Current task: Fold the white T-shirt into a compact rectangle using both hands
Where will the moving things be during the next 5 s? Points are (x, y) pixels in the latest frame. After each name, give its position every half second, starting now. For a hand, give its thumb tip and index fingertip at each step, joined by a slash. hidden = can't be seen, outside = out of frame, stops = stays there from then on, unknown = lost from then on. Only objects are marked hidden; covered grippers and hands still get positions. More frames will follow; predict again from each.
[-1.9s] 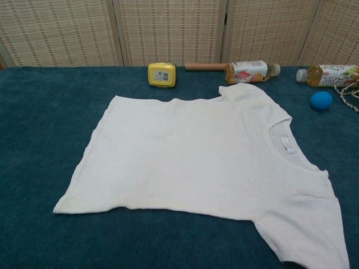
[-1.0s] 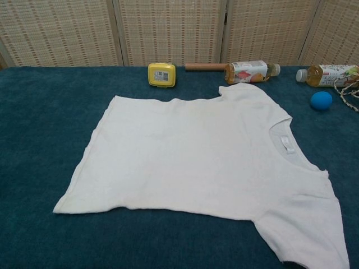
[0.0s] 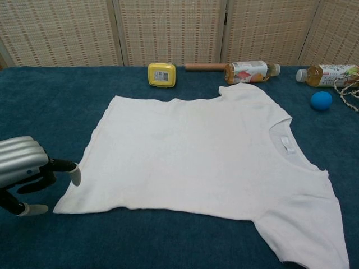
left robot hand: (47, 208)/(77, 185) (48, 214)/(77, 191) (61, 211)/(87, 189) (78, 201)/(91, 191) (87, 194)/(92, 192) (87, 194)/(91, 192) (85, 194)/(89, 192) (83, 193)/(88, 192) (82, 192)/(86, 190) (82, 191)/(86, 189) (75, 191)/(79, 189)
right robot hand: outside outside outside outside (358, 160)/(347, 123) (358, 194)/(339, 160) (358, 212)/(332, 183) (348, 210)/(323, 186) (335, 206)/(316, 188) (328, 199)/(319, 189) (335, 191)/(333, 187)

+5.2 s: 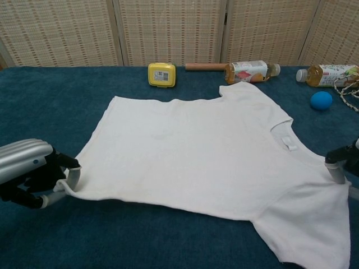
white T-shirt: (212, 162) (210, 178) (203, 194) (196, 206) (199, 203) (204, 192) (207, 184) (206, 180) (202, 178) (199, 177) (198, 177)
left robot hand: (67, 192)/(71, 189) (22, 216)/(27, 213) outside outside outside (48, 186)/(53, 183) (75, 160)/(81, 158) (90, 149)/(96, 146) (91, 145)/(96, 142) (90, 144)/(96, 140) (89, 143)/(94, 139)
right robot hand: (345, 188)/(342, 183) outside outside outside outside outside outside (348, 153)/(345, 148) (328, 150)/(326, 144) (313, 151)/(310, 146) (305, 151)/(302, 146)

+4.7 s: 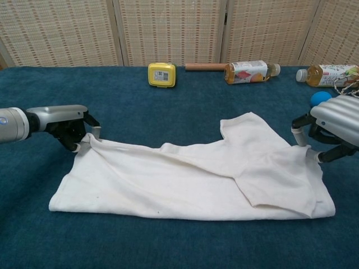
left robot hand: (90, 143)/(95, 140) (88, 142)/(94, 138) (87, 145)/(94, 138) (82, 145)/(96, 125) (76, 141)/(98, 101) (73, 129)/(93, 87) (69, 124)/(89, 78) (64, 126)/(85, 81) (61, 123)/(80, 78) (58, 123)/(78, 77) (56, 123)/(76, 77)
right robot hand: (307, 151)/(303, 146) (304, 151)/(301, 146) (303, 151)/(300, 145) (303, 152)/(291, 132) (306, 153)/(278, 105) (313, 167)/(286, 122) (323, 211)/(298, 180) (311, 212)/(294, 193) (299, 194)/(295, 186) (286, 154)/(284, 149) (273, 118)/(270, 112)

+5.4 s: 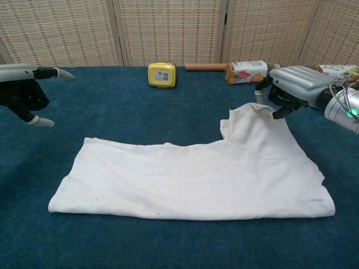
white T-shirt: (199, 174) (199, 174) (199, 176) (199, 176) (199, 176) (199, 176) (199, 175) (198, 176) (195, 180) stops
left robot hand: (53, 124)/(75, 78) (52, 126)/(73, 80) (49, 126)/(70, 81) (47, 127)/(68, 82) (45, 129)/(66, 83) (44, 129)/(65, 83) (45, 128)/(66, 82) (47, 127)/(68, 81) stops
right robot hand: (264, 112)/(261, 106) (259, 112)/(256, 106) (258, 122)/(242, 94) (251, 124)/(240, 106) (246, 124)/(240, 114) (247, 120)/(244, 116) (249, 117)/(246, 112) (260, 125)/(258, 120) (276, 150)/(274, 145) (282, 163)/(275, 154) (290, 164)/(270, 145)

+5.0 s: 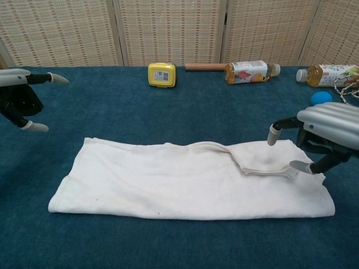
white T-shirt: (194, 180) (194, 180) (194, 180) (194, 180) (194, 180) (194, 180) (194, 180) (194, 180) (192, 181) (164, 180) (133, 180)
left robot hand: (48, 129)/(69, 83) (44, 132)/(75, 87) (50, 160)/(86, 130) (60, 173)/(95, 149) (70, 174)/(103, 153) (79, 173)/(105, 157) (84, 173)/(96, 165) (87, 175)/(91, 175) (72, 173)/(76, 172) (36, 167)/(40, 166) (10, 158)/(12, 157)
right robot hand: (290, 164)/(270, 145) (335, 87)/(315, 64) (354, 86)/(336, 60) (358, 86)/(344, 57) (358, 82)/(349, 53) (358, 79)/(352, 50) outside outside outside (358, 59)/(351, 29) (358, 58)/(351, 29)

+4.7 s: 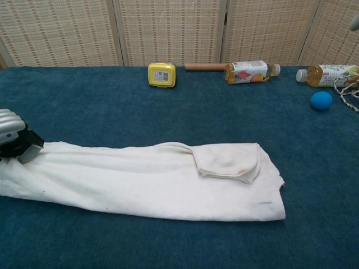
white T-shirt: (147, 179) (124, 180) (126, 180) (144, 179) (157, 179) (164, 181) (166, 182) (167, 183) (167, 183) (168, 183) (171, 183)
left robot hand: (17, 163)/(21, 162) (5, 155)/(6, 153) (26, 150)/(29, 149) (84, 141)/(89, 139) (138, 142)/(143, 140) (171, 152)/(176, 150) (187, 163)/(192, 160) (197, 175)/(203, 173) (200, 181)/(235, 151) (209, 179)/(258, 131) (212, 165)/(255, 116)

